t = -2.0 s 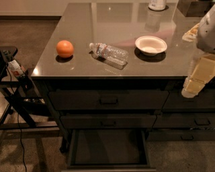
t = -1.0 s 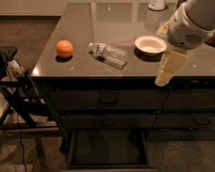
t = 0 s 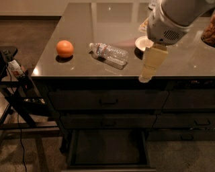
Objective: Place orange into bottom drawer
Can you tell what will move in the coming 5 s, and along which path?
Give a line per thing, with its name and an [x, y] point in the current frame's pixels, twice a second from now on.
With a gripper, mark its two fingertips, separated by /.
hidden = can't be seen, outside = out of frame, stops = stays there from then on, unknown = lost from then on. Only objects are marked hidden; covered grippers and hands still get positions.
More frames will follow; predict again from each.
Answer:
robot gripper: [143, 80]/[140, 30] [130, 78]/[125, 28] [120, 76]/[115, 27] [112, 74]/[108, 27] [104, 73]/[102, 26] [100, 72]/[99, 26] [96, 69]/[95, 24] [85, 63]/[85, 24] [81, 63]/[81, 25] [75, 63]/[73, 27] [70, 62]/[66, 28]

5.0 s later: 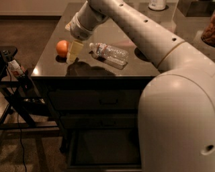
orange: [65, 49] [65, 49] [65, 49] [65, 49] [65, 49] [63, 50] [63, 50] [63, 51] [61, 53] [60, 57] [61, 60]
robot gripper: [70, 62]/[66, 28] [68, 63]/[64, 30] [67, 64]/[63, 33] [67, 65]/[62, 35] [64, 64]/[60, 40] [62, 60]/[61, 44] [62, 60]/[61, 44] [62, 61]/[60, 44] [60, 64]/[58, 46] [59, 68]/[57, 49] [60, 72]/[59, 52]

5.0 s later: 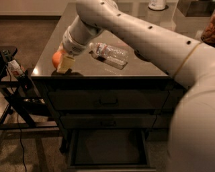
orange: [61, 60] [63, 69] [65, 76] [69, 82] [76, 94] [83, 108] [87, 113] [96, 120] [99, 123] [104, 127] [108, 130]
robot gripper: [60, 72]/[59, 52] [61, 82]/[60, 61] [63, 89]/[62, 68] [66, 96]/[66, 74] [71, 109]/[73, 86] [78, 122]/[80, 101] [82, 126]/[84, 106] [91, 132]/[94, 114] [94, 134]/[97, 116] [98, 137]/[101, 121] [102, 139]/[106, 125]

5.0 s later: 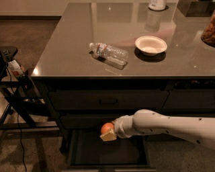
orange: [108, 130] [110, 134] [112, 137] [115, 140] [115, 141] [115, 143] [115, 144] [114, 147] [114, 149] [111, 151] [108, 153]
robot gripper: [102, 139]/[106, 125] [104, 142]/[108, 129] [106, 145]/[110, 134] [109, 146]/[112, 136] [110, 147]/[112, 138] [110, 147]/[112, 140] [110, 147]/[112, 141] [109, 149]/[112, 145] [108, 151]/[111, 147] [105, 153]/[108, 149] [103, 155]/[105, 152]

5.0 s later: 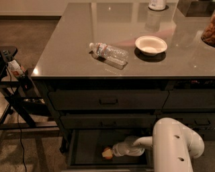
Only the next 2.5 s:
orange: [108, 153] [107, 154] [106, 155] [107, 155] [106, 156] [105, 157]
robot gripper: [103, 155]/[105, 152] [102, 156]/[104, 152] [101, 156]/[104, 153] [101, 156]/[104, 153] [100, 157]/[103, 153] [97, 157]/[102, 153]

